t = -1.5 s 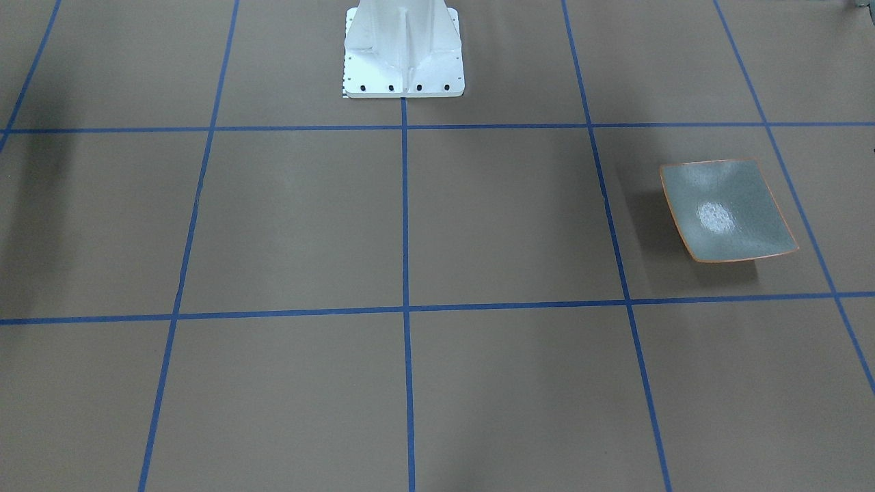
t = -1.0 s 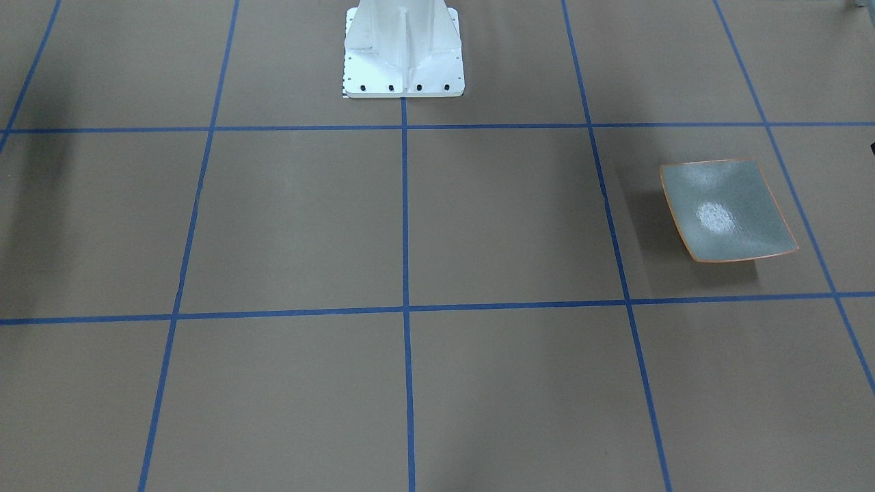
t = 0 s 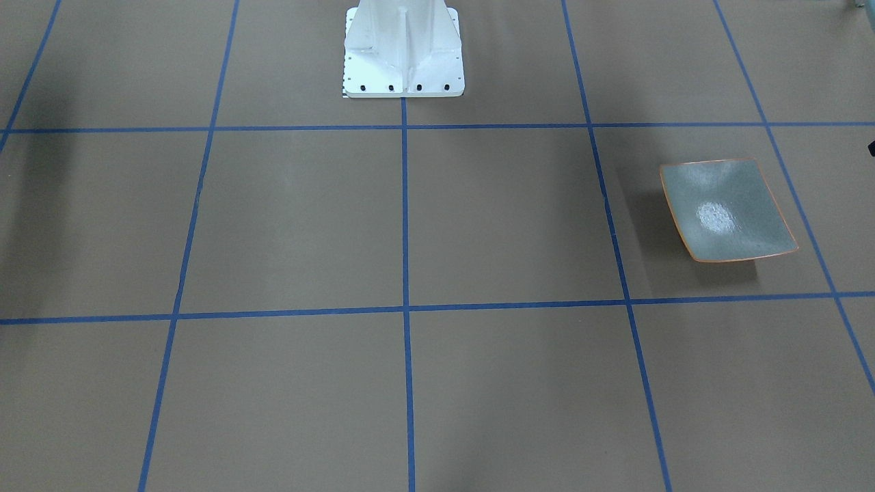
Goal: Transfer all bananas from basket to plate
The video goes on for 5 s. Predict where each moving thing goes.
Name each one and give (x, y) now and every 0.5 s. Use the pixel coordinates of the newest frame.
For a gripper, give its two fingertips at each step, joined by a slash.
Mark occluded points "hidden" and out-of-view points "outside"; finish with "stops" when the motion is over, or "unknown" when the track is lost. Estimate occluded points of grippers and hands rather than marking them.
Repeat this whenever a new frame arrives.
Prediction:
robot's left gripper: outside/(873, 153) outside/(872, 154) outside/(872, 153) outside/(872, 153) outside/(871, 152) outside/(871, 152) outside/(871, 152) outside/(871, 151) outside/(870, 151) outside/(858, 146) outside/(853, 144)

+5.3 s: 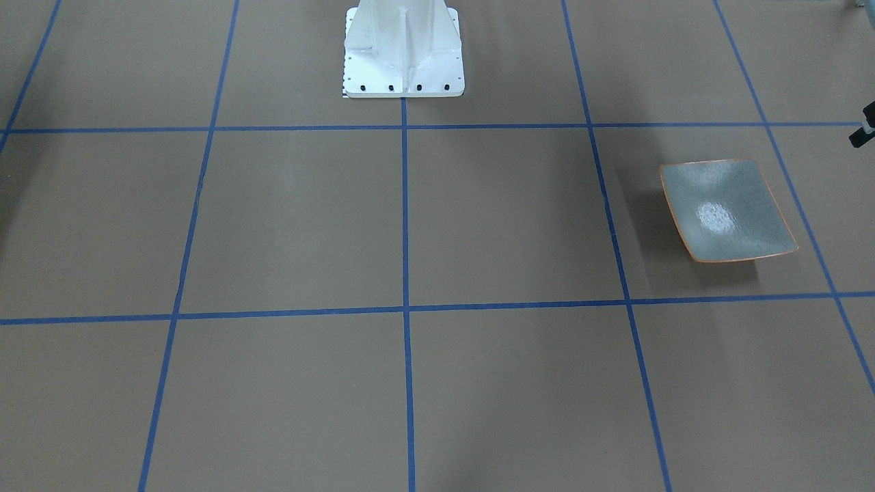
yellow banana: hidden hidden hidden hidden hidden hidden hidden (288, 205) (325, 194) (379, 179) (396, 167)
robot's left gripper: outside/(853, 144) outside/(853, 143) outside/(853, 142) outside/(853, 145) outside/(846, 157) (829, 174)/(790, 164) (714, 180)/(671, 168) (627, 166)/(580, 143) (566, 139)/(522, 108) (547, 131)/(506, 93) (516, 124)/(472, 90)
robot's right gripper: outside outside outside outside outside (11, 230)/outside (166, 226)/(139, 228) (274, 207)/(247, 210) (348, 185)/(320, 189) (388, 172)/(361, 175) (406, 160)/(378, 163)

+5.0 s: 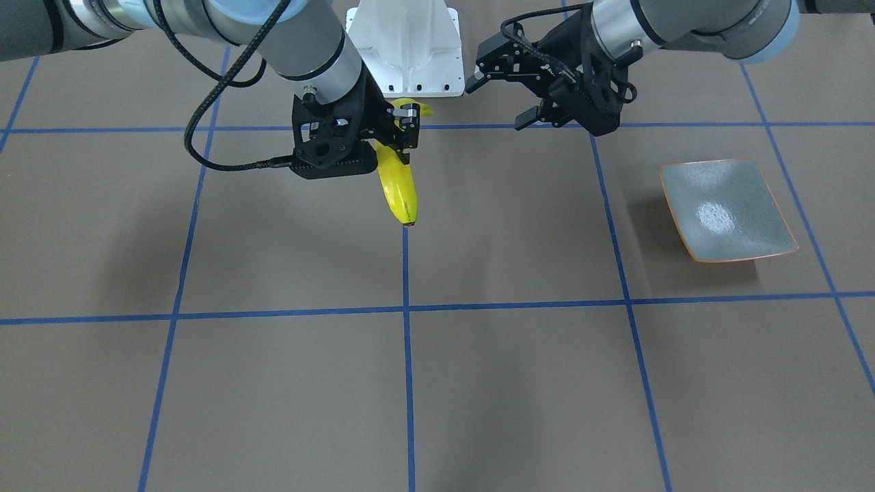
yellow banana: (396, 167) (411, 162) (425, 158) (435, 154) (437, 151) (438, 148) (439, 145) (442, 142) (447, 137) (457, 129) (553, 154)
robot's left gripper: (515, 124)/(471, 89) (489, 111)/(445, 75) (472, 107)/(428, 70) (465, 107)/(421, 70) (458, 106)/(414, 70) (456, 109)/(413, 73) (452, 109)/(413, 76) (440, 102)/(418, 84) (441, 101)/(420, 84) (464, 97)/(443, 80) (556, 129)/(537, 118)
robot's right gripper: (407, 160)/(379, 163) (430, 155)/(402, 158) (444, 148)/(415, 152) (446, 146)/(417, 150) (447, 144)/(419, 147) (449, 139)/(420, 143) (449, 137)/(420, 141) (455, 132)/(424, 138) (458, 129)/(400, 146) (390, 145)/(332, 158) (289, 166)/(235, 172)

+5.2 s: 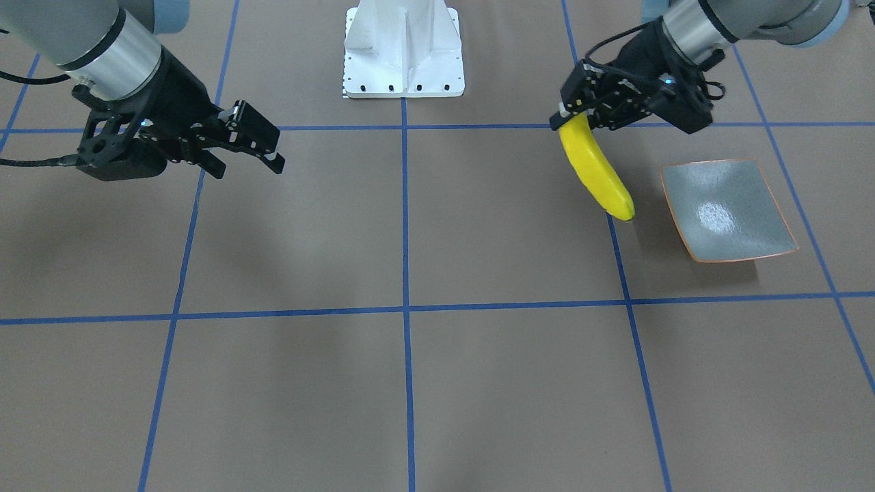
yellow banana: (592, 164) (690, 190) (778, 213) (768, 212) (758, 210) (751, 210) (750, 211) (742, 209) (733, 205) stops
robot's left gripper: (590, 143)/(571, 136) (694, 178)/(676, 176) (749, 191)/(728, 192) (740, 189)/(719, 190) (736, 187)/(714, 183) (742, 185)/(721, 181) (746, 187)/(724, 181) (752, 192)/(730, 185) (768, 193)/(725, 181) (769, 189)/(722, 175) (757, 186)/(709, 175)
robot's right gripper: (265, 177)/(212, 179) (203, 207)/(153, 200) (170, 225)/(120, 214) (167, 227)/(117, 215) (168, 227)/(118, 215) (169, 226)/(119, 214) (169, 226)/(120, 214) (169, 227)/(120, 214) (170, 226)/(120, 214) (169, 225)/(119, 213) (123, 209)/(73, 198)

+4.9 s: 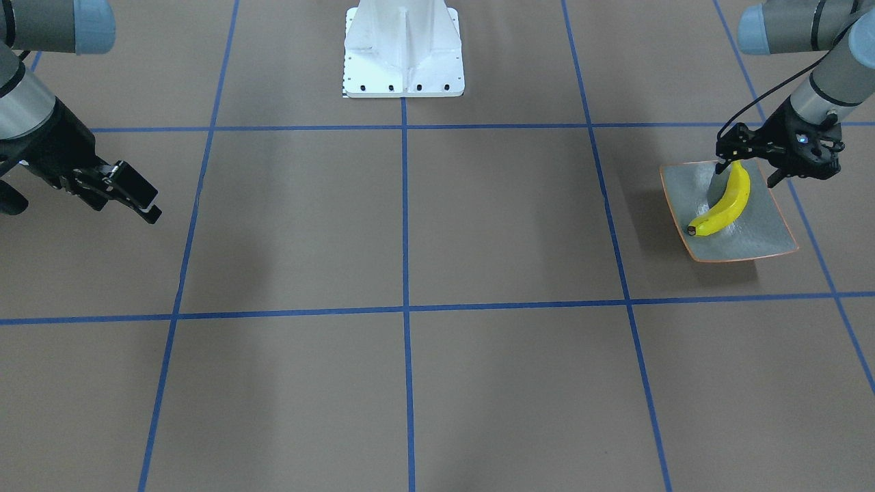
robot's left gripper: (762, 184)/(714, 172) (744, 188)/(696, 179) (741, 188)/(693, 179) (740, 188)/(692, 179) (739, 188)/(692, 179) (739, 187)/(691, 177) (740, 184)/(692, 175) (742, 182)/(693, 172) (741, 181)/(693, 171) (738, 182)/(690, 171) (718, 183)/(671, 172)
robot's right gripper: (142, 213)/(93, 201) (26, 203)/outside outside outside outside outside outside outside outside outside outside

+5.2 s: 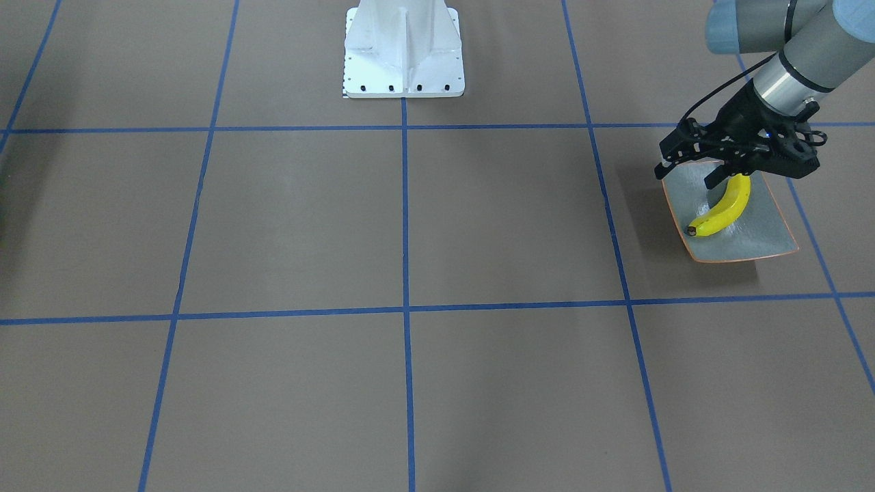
yellow banana: hidden hidden hidden (301, 226) (322, 212) (335, 205) (341, 202) (344, 197) (345, 193) stops
robot's left gripper: (704, 185)/(658, 175) (657, 188)/(613, 182) (589, 185)/(544, 183) (480, 179)/(429, 179) (409, 194)/(354, 197) (391, 204)/(338, 213) (380, 199)/(328, 209) (374, 201)/(324, 211) (367, 202)/(320, 211) (350, 206)/(329, 210) (352, 205)/(331, 209)
robot's right gripper: outside outside (215, 194)/(196, 198) (314, 169)/(294, 173) (334, 156)/(314, 159) (347, 150)/(328, 153) (353, 151)/(334, 156) (354, 142)/(335, 147) (356, 137)/(337, 143) (358, 136)/(336, 142) (355, 123)/(309, 138)

